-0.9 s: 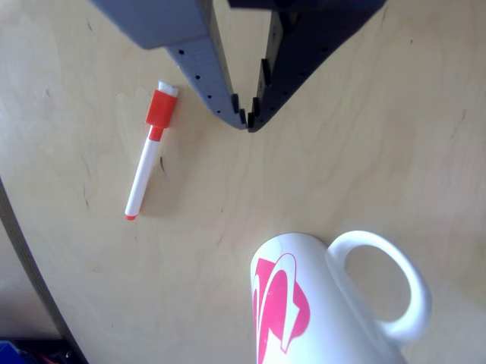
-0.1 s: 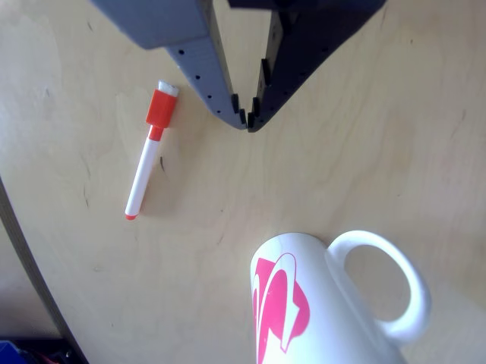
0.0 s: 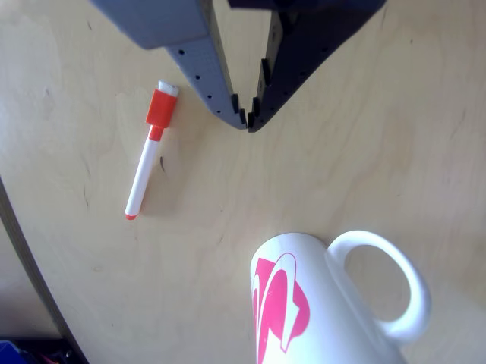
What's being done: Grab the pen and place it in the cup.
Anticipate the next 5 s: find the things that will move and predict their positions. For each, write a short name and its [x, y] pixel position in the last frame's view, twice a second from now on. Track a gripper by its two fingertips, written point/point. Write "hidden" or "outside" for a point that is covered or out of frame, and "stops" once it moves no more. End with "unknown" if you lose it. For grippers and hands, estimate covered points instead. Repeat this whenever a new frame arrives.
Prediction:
white marker pen with red cap: [150, 149] [150, 149] [208, 138] [224, 122] [228, 148] [225, 149] [221, 142] [217, 136] [241, 133] stops
grey and black gripper: [245, 128]/[251, 131] [245, 128]/[251, 131] [245, 128]/[251, 131] [206, 132]/[251, 131] [175, 132]/[251, 131] [170, 132]/[251, 131] [171, 132]/[251, 131] [171, 132]/[251, 131] [231, 131]/[252, 131] stops

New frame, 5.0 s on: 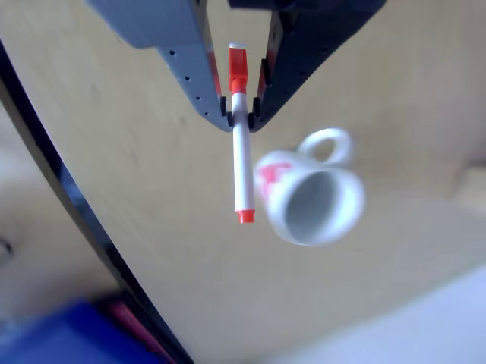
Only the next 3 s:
white marker pen with red cap: [241, 133] [241, 133] [241, 133] [241, 133] [241, 133] [222, 102] [208, 79]
grey and black gripper: [231, 131]/[252, 131] [231, 131]/[252, 131] [231, 131]/[252, 131] [231, 131]/[252, 131] [231, 131]/[252, 131] [211, 133]/[251, 131] [197, 134]/[251, 131]

